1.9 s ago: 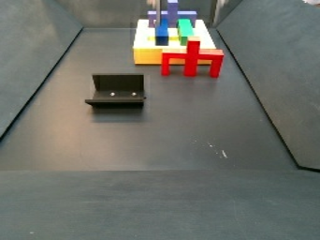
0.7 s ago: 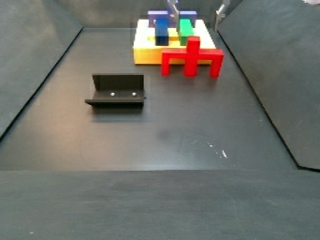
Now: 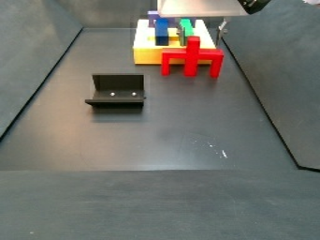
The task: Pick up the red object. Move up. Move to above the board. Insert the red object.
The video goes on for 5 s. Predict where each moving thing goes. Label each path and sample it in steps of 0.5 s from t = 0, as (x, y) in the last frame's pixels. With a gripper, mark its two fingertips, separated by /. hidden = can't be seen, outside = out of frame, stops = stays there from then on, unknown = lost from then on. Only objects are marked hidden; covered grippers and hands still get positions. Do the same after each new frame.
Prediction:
red three-legged block: (192, 57) (192, 57) (194, 57) (199, 56) (197, 53) (200, 54) (204, 43) (211, 8) hidden hidden hidden
gripper: (183, 44)/(215, 43) (184, 46)/(216, 45) (184, 48)/(216, 47) (192, 45)/(207, 45) (189, 42)/(203, 42) (191, 43)/(206, 43) (195, 33)/(210, 32) outside outside outside outside

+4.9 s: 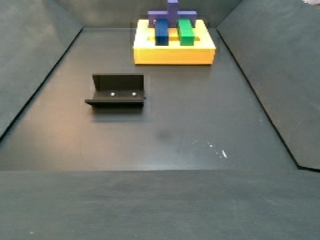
red three-legged block: hidden hidden (176, 2) (173, 5) (173, 8) (172, 11) (172, 10) (174, 11) (174, 16) (175, 20) (175, 22)
gripper: outside outside outside outside outside outside outside outside (168, 5)/(181, 5) (168, 10)/(181, 9) (167, 12)/(181, 11)

